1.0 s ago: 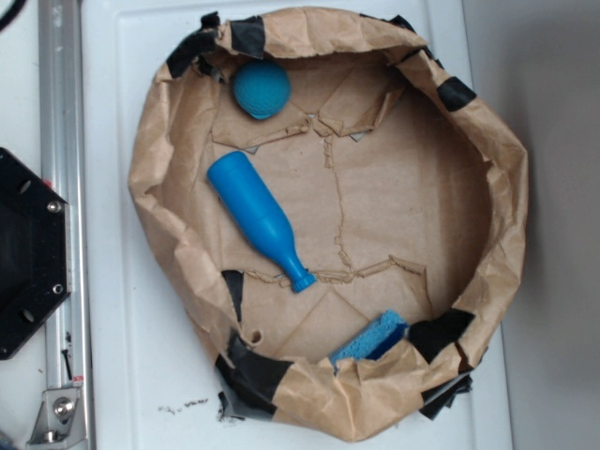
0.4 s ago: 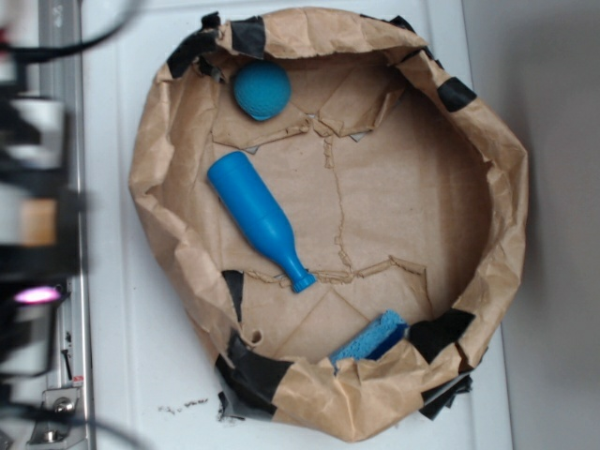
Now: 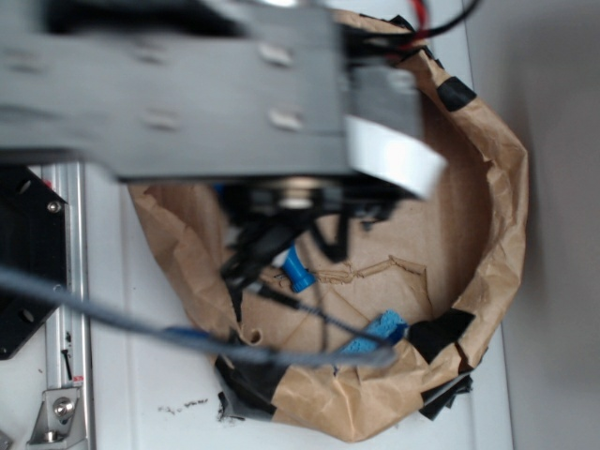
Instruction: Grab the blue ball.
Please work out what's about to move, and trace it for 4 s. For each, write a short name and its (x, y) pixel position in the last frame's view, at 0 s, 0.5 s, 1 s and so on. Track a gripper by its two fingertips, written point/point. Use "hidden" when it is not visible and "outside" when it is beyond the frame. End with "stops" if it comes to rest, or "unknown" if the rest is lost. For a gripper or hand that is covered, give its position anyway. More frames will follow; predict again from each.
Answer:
blue plastic bottle: (257, 217) (257, 217) (257, 217) (262, 214) (262, 214) (265, 212) (324, 202) (304, 205) (284, 209)
black robot gripper: (246, 223)/(323, 108) (256, 216)/(329, 108) (253, 192)/(314, 101) (241, 155)/(298, 75) (234, 127)/(286, 54) (248, 121)/(286, 66) (289, 143)/(321, 90) (306, 184)/(345, 117) (323, 225)/(369, 144)

